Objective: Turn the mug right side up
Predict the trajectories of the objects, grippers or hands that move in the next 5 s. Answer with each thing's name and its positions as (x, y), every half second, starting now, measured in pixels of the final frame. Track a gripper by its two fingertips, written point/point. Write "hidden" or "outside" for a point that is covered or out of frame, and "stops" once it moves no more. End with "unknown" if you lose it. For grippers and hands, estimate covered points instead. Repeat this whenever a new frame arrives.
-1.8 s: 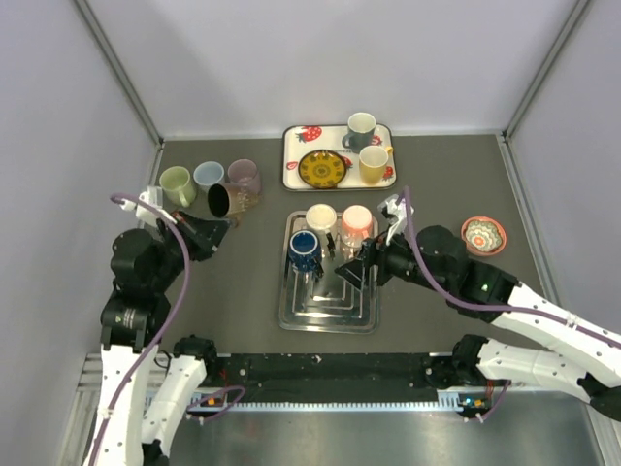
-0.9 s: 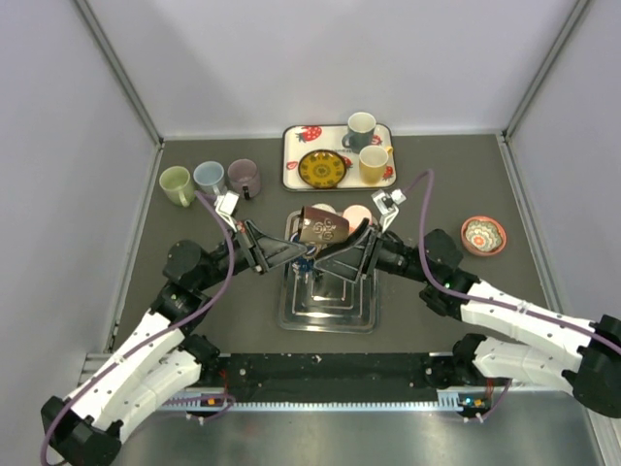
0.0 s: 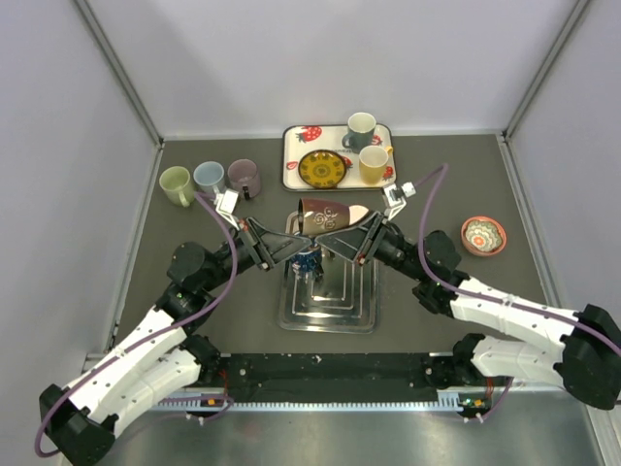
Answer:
brown patterned mug: (323, 217) (320, 213) (317, 221) (342, 229) (357, 252) (353, 265) (343, 260) (337, 255) stops
robot's left gripper: (311, 240)/(311, 240) (311, 237)/(311, 237) (305, 244)/(306, 245) (283, 243)/(287, 241) (263, 248)/(270, 245) (264, 254)/(271, 251) (263, 257)/(270, 254) (259, 258)/(267, 255) (242, 255)/(265, 246) (232, 186)/(257, 177) (239, 197)/(258, 192)
robot's right gripper: (316, 236)/(316, 235) (313, 233)/(313, 233) (311, 241)/(311, 241) (337, 248)/(338, 247) (363, 269)/(364, 269) (363, 275)/(364, 274) (350, 268)/(351, 267) (344, 265)/(346, 265) (339, 256)/(352, 252) (360, 253)/(374, 248) (367, 248)/(382, 243)

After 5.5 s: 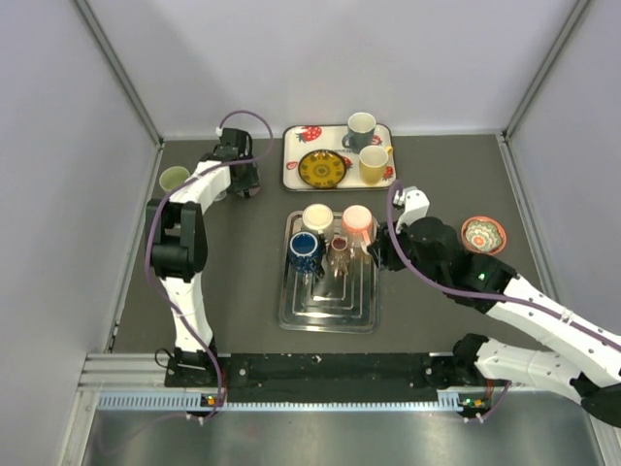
mauve mug: (244, 179) (245, 179) (254, 169) (294, 191) (330, 213) (339, 212) (339, 210) (337, 208) (337, 212) (348, 225) (372, 246)
robot's left gripper: (239, 190)/(252, 187) (245, 189)/(248, 188) (246, 196)/(249, 195) (292, 214)/(294, 214) (322, 238)/(323, 238) (330, 239)/(330, 239) (332, 238)/(332, 238) (331, 234)/(331, 233) (325, 241)/(329, 243) (309, 238)/(316, 240) (303, 242)/(313, 243)
robot's right gripper: (369, 247)/(385, 241) (367, 251)/(383, 245) (368, 252)/(383, 247) (339, 258)/(353, 252) (332, 252)/(335, 246) (335, 243)/(334, 240) (338, 237)/(336, 236) (333, 234)/(333, 234) (334, 240)/(333, 239) (349, 253)/(350, 253) (377, 270)/(379, 270)

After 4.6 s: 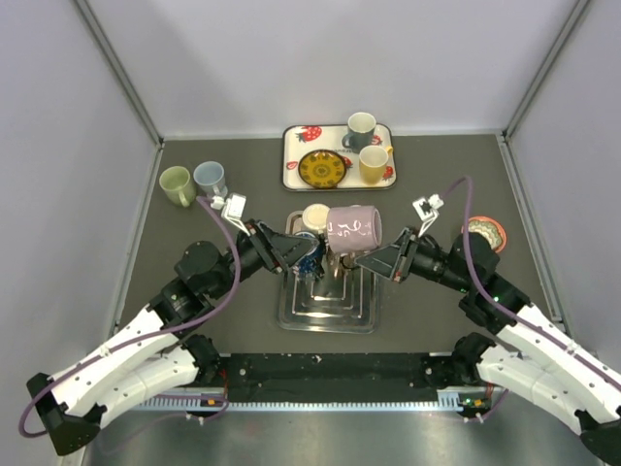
mauve mug: (353, 230) (379, 252) (376, 265) (365, 272) (361, 271) stops
robot's left gripper: (308, 238)/(316, 240) (299, 244)/(310, 244) (286, 247)/(298, 247) (279, 253)/(291, 253) (276, 256)/(289, 256) (273, 256)/(287, 256) (264, 253)/(280, 251) (227, 215)/(240, 208) (209, 198)/(234, 185) (210, 194)/(226, 187) (214, 189)/(221, 186)
robot's right gripper: (356, 258)/(357, 257) (384, 275)/(387, 275) (384, 285)/(387, 284) (377, 290)/(380, 289) (371, 287)/(374, 286) (367, 289)/(371, 287) (363, 283)/(376, 278) (367, 261)/(381, 256) (363, 259)/(377, 252) stops

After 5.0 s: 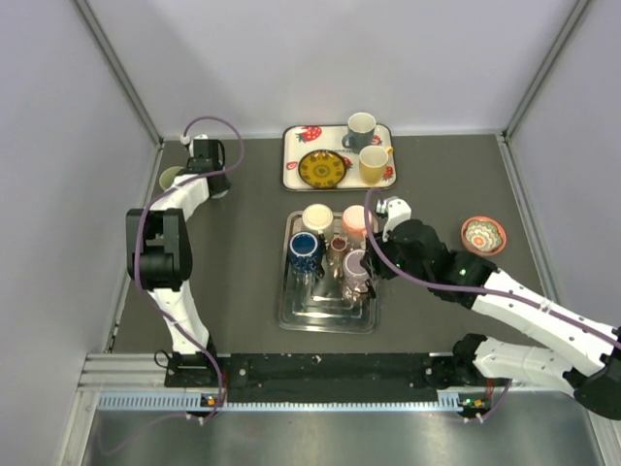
pale blue footed mug: (211, 180) (211, 184) (251, 172) (316, 213) (328, 212) (330, 212) (330, 209) (328, 204) (319, 201) (325, 225) (328, 273)
robot's left gripper: (216, 189)/(220, 187) (213, 193)/(214, 193) (248, 190)/(249, 189) (312, 236)/(312, 236) (318, 233)/(318, 233) (322, 237)/(322, 237) (323, 236)/(323, 236) (324, 230)/(324, 230) (316, 227)/(316, 227) (299, 240)/(306, 242) (231, 237)/(243, 232)
robot's right gripper: (362, 261)/(376, 255) (361, 264)/(375, 259) (344, 257)/(358, 251) (323, 257)/(325, 256) (329, 245)/(328, 243) (329, 238)/(329, 238) (327, 233)/(327, 232) (325, 221)/(325, 221) (319, 220)/(318, 219) (330, 242)/(331, 241) (340, 290)/(342, 288)

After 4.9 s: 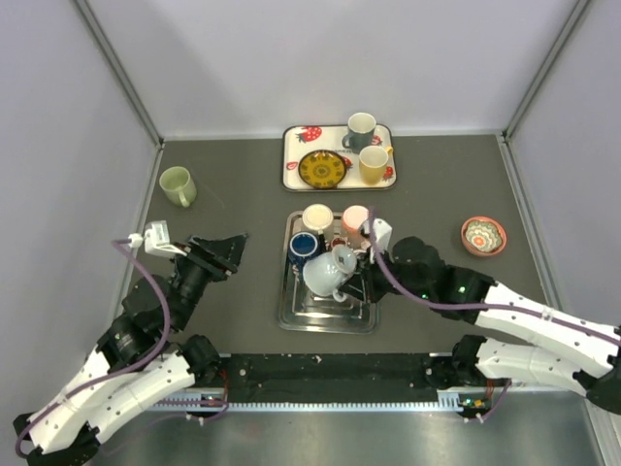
pale blue footed mug: (328, 272) (329, 286) (334, 286) stops
light green mug: (178, 185) (178, 185) (178, 185) (178, 185) (178, 185) hidden (178, 185) (178, 185) (178, 185) (180, 186) (203, 182)
robot's left gripper: (235, 237)/(247, 233) (218, 242)/(232, 236) (218, 244)/(233, 238) (220, 247)/(238, 241) (197, 214)/(218, 202) (184, 199)/(206, 185) (170, 200)/(189, 190) (177, 197)/(191, 191) (180, 195)/(187, 192) (183, 196)/(186, 195) (206, 190)/(208, 189)
robot's right gripper: (340, 287)/(342, 285) (340, 300)/(342, 299) (343, 301)/(346, 300) (335, 303)/(349, 293) (345, 266)/(363, 254) (360, 249)/(379, 239) (363, 250)/(381, 241) (362, 248)/(380, 240) (362, 248)/(380, 240) (360, 249)/(379, 241) (348, 255)/(363, 247)

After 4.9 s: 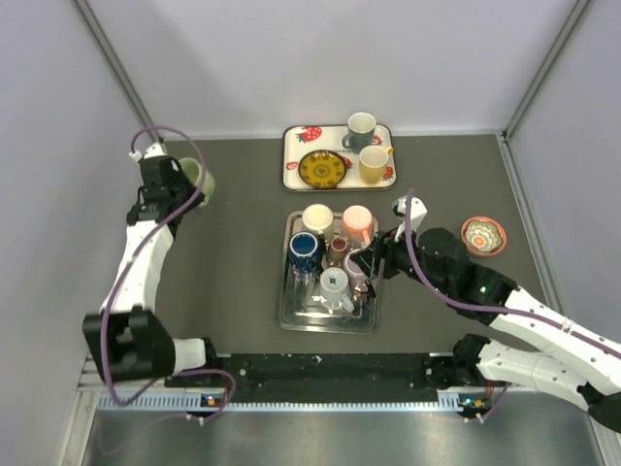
light green mug: (194, 182) (278, 185) (313, 196) (323, 204) (327, 201) (325, 202) (320, 209) (309, 243) (296, 282) (301, 298) (303, 298)
robot's left gripper: (198, 194)/(200, 193) (274, 206)/(275, 205) (303, 218)/(304, 218) (312, 226)/(312, 226) (318, 227)/(318, 227) (314, 226)/(315, 226) (302, 236)/(305, 237) (250, 230)/(258, 228) (209, 237)/(219, 232) (209, 243)/(220, 238) (216, 248)/(227, 243)
robot's right gripper: (352, 254)/(368, 246) (322, 261)/(332, 253) (313, 253)/(317, 249) (319, 232)/(321, 229) (320, 230)/(319, 229) (317, 230)/(316, 230) (317, 239)/(318, 238) (315, 271)/(316, 269) (309, 312)/(311, 310) (317, 318)/(319, 317) (317, 316)/(320, 315)

